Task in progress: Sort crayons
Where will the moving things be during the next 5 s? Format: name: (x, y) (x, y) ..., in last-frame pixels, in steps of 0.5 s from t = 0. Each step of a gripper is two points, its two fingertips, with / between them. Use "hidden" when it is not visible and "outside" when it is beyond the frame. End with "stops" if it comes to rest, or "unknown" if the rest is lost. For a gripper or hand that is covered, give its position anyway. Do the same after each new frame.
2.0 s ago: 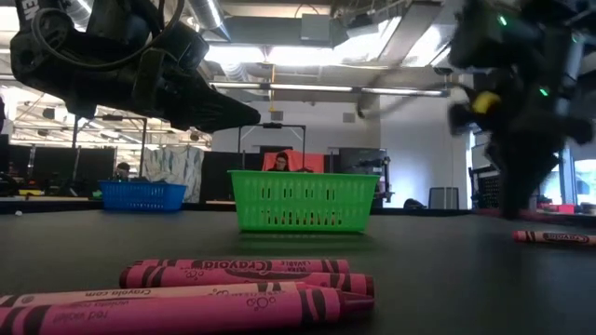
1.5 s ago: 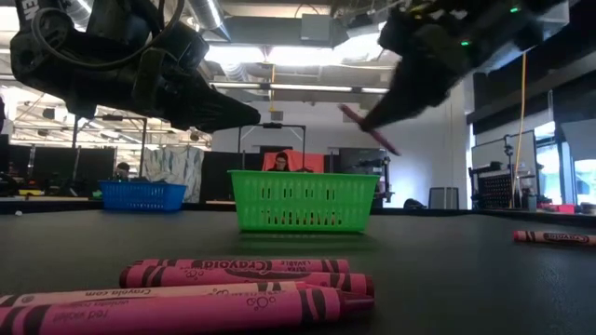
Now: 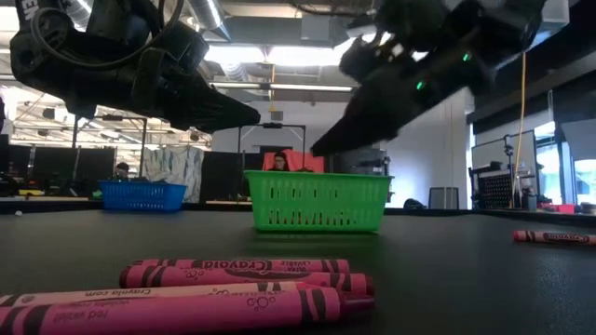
light pink crayon: (566, 238) (566, 238) (566, 238) (567, 238) (535, 210) (437, 152) (333, 116) (290, 88) (276, 95) (258, 103) (240, 112)
left gripper: (259, 119)/(258, 114) (259, 119)/(258, 114) (259, 119)/(258, 114) (259, 119)/(258, 114) (260, 110)/(260, 109) (265, 94)/(267, 100) (273, 87)/(273, 95) (275, 71)/(274, 82) (273, 69)/(271, 77) (258, 82)/(256, 85) (244, 94)/(241, 93)
right gripper: (315, 155)/(311, 149) (454, 151)/(438, 131) (547, 197)/(525, 182) (594, 239)/(573, 230) (551, 217)/(537, 212) (442, 158)/(435, 153) (336, 122)/(331, 117) (290, 95)/(287, 89) (286, 99)/(282, 93) (324, 110)/(320, 104) (362, 121)/(358, 115)

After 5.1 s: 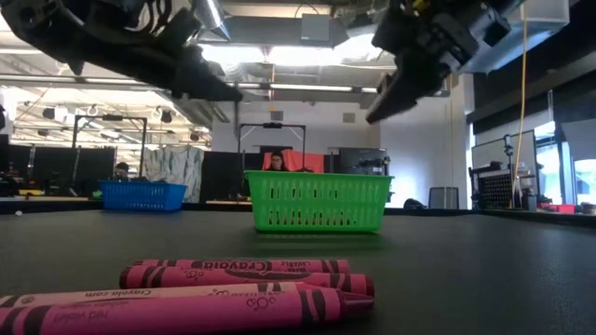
light pink crayon: (237, 114) (185, 137) (157, 165) hidden hidden hidden hidden hidden hidden hidden hidden
left gripper: (241, 97)/(238, 95) (192, 125)/(195, 123) (165, 159)/(184, 141) (158, 176)/(183, 154) (188, 159)/(196, 152) (229, 126)/(233, 122) (248, 109)/(251, 105) (248, 114)/(251, 108) (244, 122)/(249, 116) stops
right gripper: (370, 123)/(366, 117) (374, 141)/(370, 137) (374, 146)/(370, 141) (374, 146)/(371, 141) (367, 143)/(363, 138) (355, 135)/(352, 130) (419, 139)/(413, 102) outside outside outside outside

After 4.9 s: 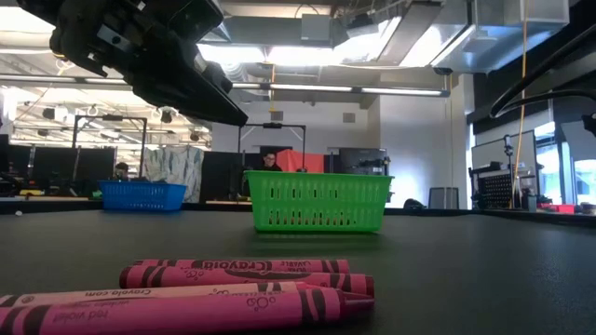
pale-wrapped crayon: hidden hidden hidden hidden hidden hidden (380, 150) (331, 140) (323, 165) hidden hidden
dark pink crayon: (247, 282) (247, 282) (237, 287) stops
light pink crayon: (154, 301) (154, 301) (141, 308) stops
red violet crayon: (179, 314) (179, 314) (166, 320) stops
left gripper: (243, 126)/(248, 119) (243, 126)/(248, 119) (243, 126)/(248, 119) (243, 126)/(248, 119) (244, 123)/(249, 117) (237, 129)/(242, 123) (227, 142)/(231, 136) (226, 145)/(229, 140) (228, 147)/(231, 141) (229, 141)/(231, 136) (227, 135)/(230, 129)
right gripper: outside outside outside outside outside outside (363, 128)/(359, 122) (325, 122)/(321, 116) (321, 152)/(316, 148) (323, 152)/(317, 149) (329, 142)/(320, 138)

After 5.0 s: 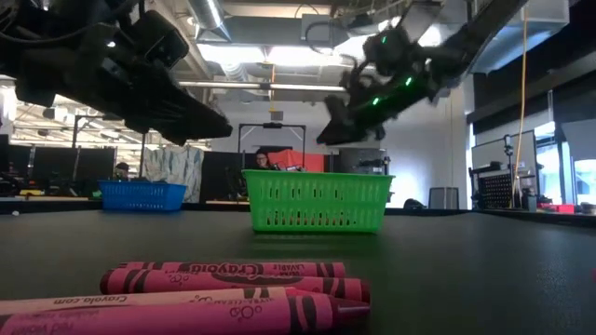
light pink crayon: (594, 274) (594, 274) (592, 276) (590, 277) (586, 276) (582, 273) (578, 271) (551, 180) (438, 127) (332, 87) (287, 66)
magenta crayon: (228, 273) (228, 273) (228, 273) (228, 273) (231, 272) (236, 271) (241, 270) stops
dark pink crayon: (235, 288) (235, 288) (235, 288) (235, 288) (238, 287) (244, 285) (250, 283) stops
light pink crayon: (137, 309) (137, 309) (137, 309) (137, 309) (141, 308) (148, 306) (155, 304) stops
red violet crayon: (162, 321) (162, 321) (162, 321) (162, 321) (166, 320) (174, 318) (181, 317) stops
left gripper: (229, 135)/(232, 129) (205, 136)/(209, 128) (201, 103)/(207, 107) (198, 67)/(206, 85) (198, 50)/(206, 75) (198, 51)/(207, 75) (198, 51)/(207, 75) (198, 50)/(207, 75) (208, 54)/(218, 75) (242, 52)/(249, 71) (269, 46)/(271, 60)
right gripper: (326, 144)/(317, 140) (378, 110)/(373, 104) outside outside outside outside (594, 274)/(588, 261) (582, 188)/(571, 177) (448, 134)/(441, 126) (332, 93)/(327, 85) (285, 69)/(280, 61)

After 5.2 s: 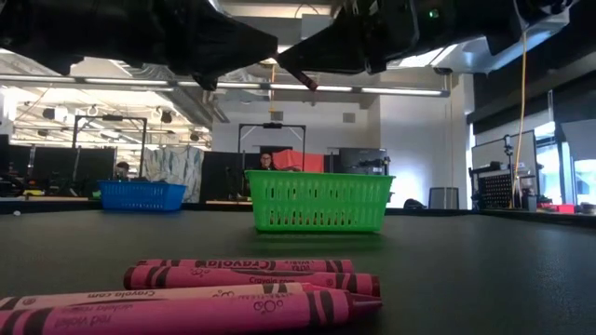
light pink crayon: (286, 65) (283, 69) (224, 96) (194, 133) (163, 171) hidden hidden hidden hidden hidden hidden
magenta crayon: (242, 270) (242, 270) (242, 270) (242, 270) (242, 270) (242, 270) (242, 270) (242, 270) (242, 270) (243, 254) (244, 213)
left gripper: (277, 42)/(276, 53) (277, 48)/(275, 57) (228, 87)/(225, 83) (197, 128)/(205, 118) (166, 169)/(186, 153) (184, 164)/(191, 142) (200, 137)/(205, 132) (184, 112)/(190, 103) outside outside outside
right gripper: (282, 66)/(277, 59) (290, 54)/(285, 46) (345, 88)/(341, 83) (342, 96)/(339, 90) (340, 104)/(337, 97) (341, 102)/(337, 95) (348, 87)/(340, 79) (347, 107)/(335, 93) (319, 208)/(301, 194) (302, 254)/(283, 241) (301, 218)/(288, 209)

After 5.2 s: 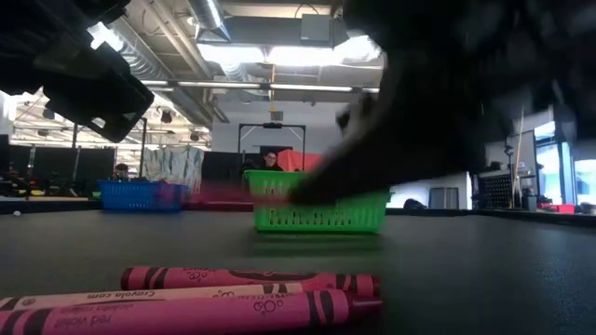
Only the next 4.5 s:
magenta crayon: (244, 196) (281, 114) hidden hidden hidden hidden hidden hidden hidden hidden
left gripper: outside outside outside outside outside outside (123, 181)/(156, 149) (162, 218)/(182, 194) (185, 258)/(200, 237) (179, 285)/(201, 261)
right gripper: (301, 204)/(290, 196) (307, 120)/(302, 114) (314, 183)/(309, 180) (315, 183)/(309, 178) (322, 166)/(316, 160) (346, 115)/(335, 102) (353, 191)/(316, 172) (359, 266)/(311, 241) (359, 282)/(314, 252) (359, 281)/(314, 252)

